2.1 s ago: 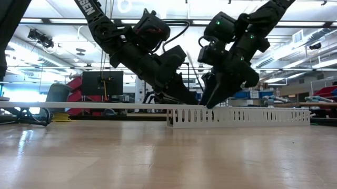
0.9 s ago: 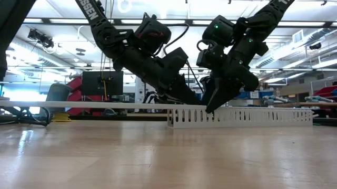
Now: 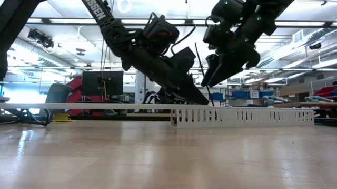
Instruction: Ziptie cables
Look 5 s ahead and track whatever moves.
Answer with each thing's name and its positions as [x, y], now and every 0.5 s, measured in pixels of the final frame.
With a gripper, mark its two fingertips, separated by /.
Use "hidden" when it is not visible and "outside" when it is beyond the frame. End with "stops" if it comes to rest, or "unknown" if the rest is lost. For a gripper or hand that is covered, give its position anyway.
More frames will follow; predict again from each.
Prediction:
long white duct cover: [103, 106] [104, 106] [104, 106] [104, 106] [104, 106] [104, 106] [103, 106] [103, 106] [103, 106] [106, 106] [110, 106]
black zip tie: [204, 77] [208, 78] [208, 76] [209, 75] [209, 76] [208, 77] [204, 83] [203, 85] [204, 85] [208, 78] [210, 75]
robot's left gripper: [207, 104]/[207, 104] [210, 92]/[210, 92] [198, 99]/[198, 99] [198, 101]/[198, 101] [196, 103]/[196, 103] [194, 106]/[194, 106] [194, 106]/[194, 106] [195, 106]/[195, 106] [197, 106]/[197, 106] [204, 107]/[204, 107] [206, 105]/[206, 105]
robot's right gripper: [208, 86]/[202, 85] [218, 95]/[212, 94] [222, 100]/[216, 100] [220, 99]/[215, 99] [219, 98]/[214, 99] [219, 110]/[213, 109] [215, 106]/[208, 105] [215, 108]/[209, 107] [212, 110]/[207, 110] [212, 108]/[207, 107] [216, 99]/[211, 99]

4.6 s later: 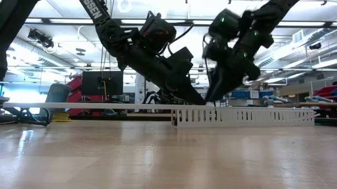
long white duct cover: [107, 106] [111, 106] [112, 106] [113, 106] [114, 106] [115, 106] [117, 106] [117, 106] [116, 106] [117, 106] [120, 107]
robot's left gripper: [204, 107]/[204, 107] [206, 104]/[206, 104] [205, 92]/[205, 92] [196, 104]/[196, 104] [195, 105]/[195, 105] [203, 109]/[203, 109] stops
robot's right gripper: [211, 103]/[206, 103] [218, 100]/[212, 100] [226, 104]/[220, 104] [233, 109]/[228, 108] [223, 104]/[218, 103] [223, 109]/[218, 108] [223, 108]/[218, 108] [223, 103]/[218, 103] [222, 107]/[216, 105] [221, 107]/[214, 104] [220, 106]/[212, 103]

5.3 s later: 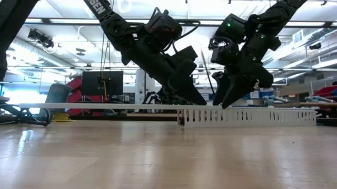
white slotted cable duct: [246, 117] [246, 117] [246, 117] [246, 117] [247, 117] [247, 117] [240, 117] [239, 117] [236, 117] [231, 116] [227, 116]
long white duct cover: [120, 107] [120, 106] [120, 106] [120, 106] [126, 107] [131, 108] [126, 108] [124, 108] [123, 108] [121, 108] [119, 108]
black zip tie: [209, 79] [209, 78] [212, 75] [212, 74] [209, 75] [205, 80] [198, 81] [197, 80] [196, 80] [194, 80] [193, 79]
robot's left gripper: [204, 109]/[204, 109] [204, 108]/[204, 108] [206, 106]/[206, 106] [205, 106]/[205, 106] [201, 110]/[201, 110] [191, 114]/[191, 114] [182, 107]/[182, 107] stops
robot's right gripper: [221, 106]/[214, 104] [221, 105]/[215, 105] [223, 105]/[217, 106] [218, 86]/[213, 87] [245, 84]/[245, 85] [249, 104]/[251, 104] [222, 85]/[223, 86] [208, 99]/[208, 99] [207, 107]/[205, 106] [207, 112]/[204, 109] [200, 105]/[198, 103]

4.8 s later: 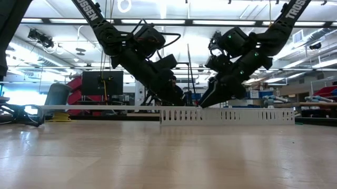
robot's left gripper: [182, 107]/[182, 107] [182, 107]/[182, 107] [182, 107]/[182, 107] [182, 106]/[182, 106] [184, 107]/[184, 107] [190, 108]/[190, 108] stops
robot's right gripper: [202, 106]/[199, 104] [206, 109]/[202, 106] [203, 104]/[199, 103] [203, 103]/[198, 102] [199, 110]/[196, 109] [201, 111]/[197, 111] [198, 94]/[196, 94] [207, 102]/[205, 101] [206, 106]/[204, 106] [206, 104]/[202, 104] [205, 107]/[200, 107]

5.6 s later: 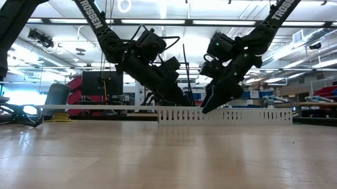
robot's left gripper: [189, 108]/[189, 108] [192, 106]/[192, 106] [207, 107]/[207, 107] [209, 83]/[209, 83] [190, 97]/[190, 97] [158, 91]/[158, 91] [152, 95]/[152, 95] [167, 102]/[167, 102] [180, 108]/[180, 108] [182, 110]/[182, 110] [183, 109]/[183, 109]

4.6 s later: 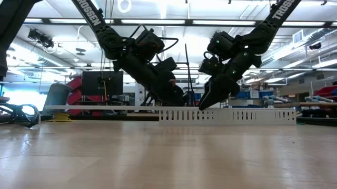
white slotted cable duct: [227, 116] [228, 116] [229, 116] [229, 116] [229, 116] [229, 116] [231, 116] [232, 116] [234, 116] stops
long white duct cover: [122, 108] [123, 108] [124, 108] [125, 108] [125, 108] [126, 108] [130, 108] [131, 108] [134, 108] stops
black zip tie: [190, 79] [192, 79] [194, 78] [195, 78] [195, 78] [196, 78] [201, 78] [201, 79] [203, 78] [205, 79] [207, 79]
robot's left gripper: [182, 110]/[182, 110] [183, 109]/[183, 109] [183, 109]/[183, 109] [183, 109]/[183, 109] [183, 109]/[183, 109] [185, 107]/[185, 107] [187, 111]/[187, 111] [188, 111]/[188, 111] [189, 109]/[189, 109] [193, 110]/[193, 110] [200, 111]/[200, 111]
robot's right gripper: [199, 108]/[197, 107] [200, 109]/[198, 108] [204, 101]/[202, 100] [208, 105]/[204, 104] [208, 109]/[204, 108] [207, 113]/[204, 112] [212, 113]/[209, 112] [220, 116]/[218, 115] [218, 115]/[218, 115] [215, 115]/[215, 115] [214, 109]/[213, 109]

